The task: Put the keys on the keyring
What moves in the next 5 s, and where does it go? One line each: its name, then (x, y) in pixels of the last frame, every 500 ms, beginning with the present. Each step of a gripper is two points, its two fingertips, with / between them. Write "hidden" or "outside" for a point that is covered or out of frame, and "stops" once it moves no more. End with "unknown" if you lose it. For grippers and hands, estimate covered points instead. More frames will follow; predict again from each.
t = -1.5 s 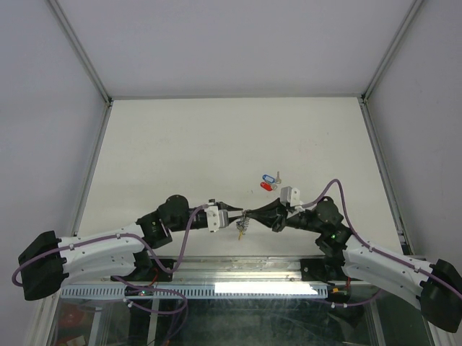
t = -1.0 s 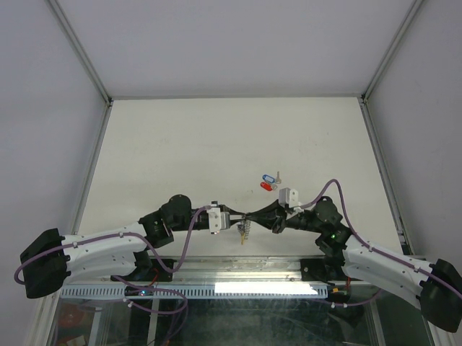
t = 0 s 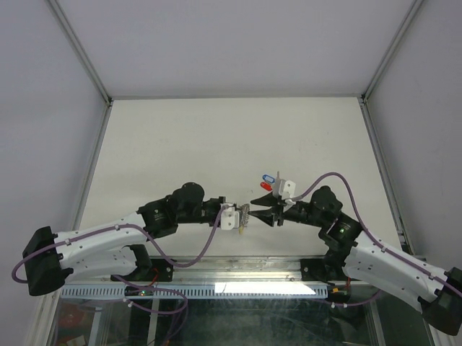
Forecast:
large metal keyring with yellow sleeve: (244, 218) (240, 214) (235, 210) (233, 210) (232, 210) (232, 210) (233, 211) (238, 217) (240, 221) (244, 220) (245, 221)
robot's left gripper: (241, 210)/(241, 211) (234, 206)/(233, 207) (231, 201)/(231, 202) (228, 204)/(228, 204) (228, 204)/(228, 204) (229, 204)/(228, 205) (228, 205)/(228, 206) (226, 204)/(225, 211) (230, 202)/(231, 209) (234, 201)/(236, 209) (237, 205)/(238, 213)
robot's right gripper: (248, 212)/(250, 203) (247, 211)/(250, 203) (241, 210)/(242, 203) (236, 211)/(237, 205) (231, 210)/(232, 203) (228, 207)/(229, 205) (229, 206)/(229, 206) (235, 208)/(235, 208) (239, 210)/(239, 210) (241, 208)/(241, 208) (244, 209)/(244, 209)

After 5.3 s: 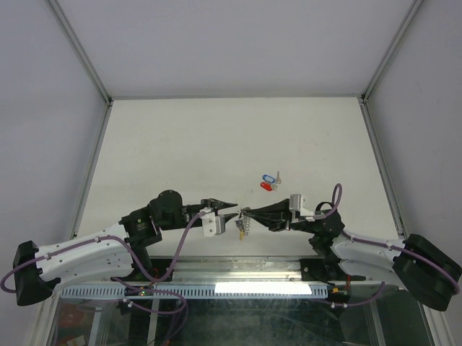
large metal keyring with yellow sleeve: (244, 223) (243, 223) (245, 223) (246, 222) (247, 219) (247, 219) (248, 221) (250, 221) (251, 224) (248, 222) (244, 213)
robot's left gripper: (238, 206)/(239, 213) (241, 212)/(241, 214) (241, 213)/(241, 214) (243, 212)/(243, 213) (244, 211)/(244, 212) (242, 206)/(242, 211) (245, 206)/(246, 212) (247, 210)/(247, 215) (248, 213)/(248, 215) (245, 212)/(245, 214) (238, 203)/(238, 204)
robot's right gripper: (243, 211)/(243, 211) (243, 212)/(243, 212) (244, 212)/(244, 212) (244, 208)/(244, 208) (245, 205)/(245, 205) (247, 205)/(247, 205) (246, 208)/(246, 208) (247, 210)/(247, 210) (246, 213)/(246, 213) (246, 214)/(247, 210) (251, 210)/(254, 202)

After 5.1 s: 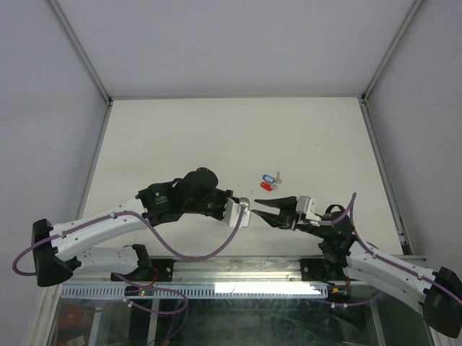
large metal keyring with yellow sleeve: (243, 211) (236, 207) (230, 202) (229, 200) (231, 200) (232, 200) (232, 201) (230, 203) (233, 207) (242, 213) (248, 217)
robot's left gripper: (236, 202)/(236, 203) (229, 198)/(228, 199) (218, 190)/(218, 191) (218, 190)/(217, 191) (225, 192)/(224, 193) (226, 193)/(225, 193) (226, 193)/(225, 194) (225, 193)/(225, 194) (226, 190)/(224, 196) (229, 197)/(229, 207) (241, 202)/(241, 210)
robot's right gripper: (251, 209)/(254, 201) (250, 209)/(253, 202) (249, 211)/(252, 204) (248, 207)/(251, 200) (238, 202)/(241, 194) (229, 199)/(231, 191) (227, 196)/(228, 191) (227, 194)/(227, 194) (231, 195)/(231, 195) (243, 201)/(243, 201) (249, 207)/(249, 207)

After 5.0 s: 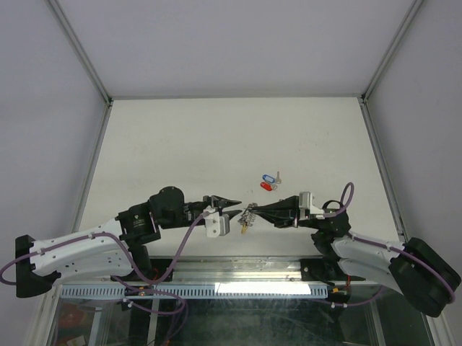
robot's left gripper: (242, 204)/(242, 210) (246, 209)/(246, 214) (246, 212)/(246, 215) (247, 214)/(247, 215) (247, 215)/(247, 216) (247, 216)/(247, 217) (245, 209)/(245, 213) (249, 210)/(249, 214) stops

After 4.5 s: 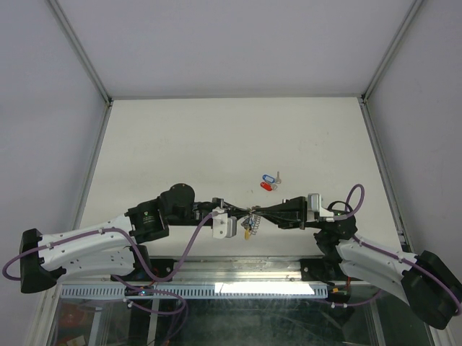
large metal keyring with yellow sleeve: (252, 221) (252, 221) (253, 221) (254, 221) (254, 222) (252, 223) (249, 219) (241, 208) (234, 203) (236, 204) (241, 205)
robot's left gripper: (250, 212)/(250, 213) (251, 212)/(251, 213) (252, 211)/(252, 212) (250, 205)/(250, 211) (253, 209)/(253, 214) (254, 212)/(254, 213) (248, 208)/(248, 209) (240, 201)/(240, 202) (227, 193)/(227, 194) (227, 192)/(226, 193) (232, 196)/(231, 197)
robot's right gripper: (253, 209)/(253, 209) (253, 209)/(253, 209) (253, 209)/(253, 209) (255, 208)/(255, 208) (254, 209)/(254, 209) (253, 211)/(253, 211) (254, 213)/(254, 207) (250, 207)/(251, 199) (247, 206)/(249, 199) (248, 203)/(250, 196) (243, 204)/(245, 196)

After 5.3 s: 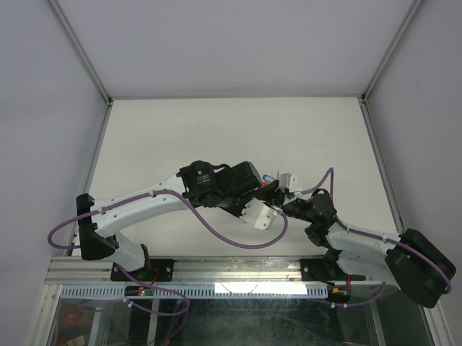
large metal keyring with yellow sleeve: (242, 205) (242, 205) (241, 206) (238, 207) (232, 205) (239, 207) (249, 207) (260, 201) (261, 210) (250, 216) (246, 216)
robot's left gripper: (234, 197)/(233, 198) (234, 198)/(233, 199) (234, 198)/(233, 199) (234, 197)/(234, 198) (230, 196)/(228, 201) (228, 199)/(228, 206) (228, 179)/(238, 198) (192, 151)/(213, 161) (187, 155)/(208, 162) (182, 156)/(204, 162) (176, 162)/(199, 162)
robot's right gripper: (239, 203)/(241, 194) (237, 200)/(238, 195) (235, 199)/(235, 196) (235, 198)/(235, 198) (238, 198)/(238, 198) (242, 197)/(242, 197) (248, 199)/(248, 199) (259, 190)/(259, 190) (250, 199)/(250, 199) (227, 205)/(232, 196) (244, 181)/(255, 174)

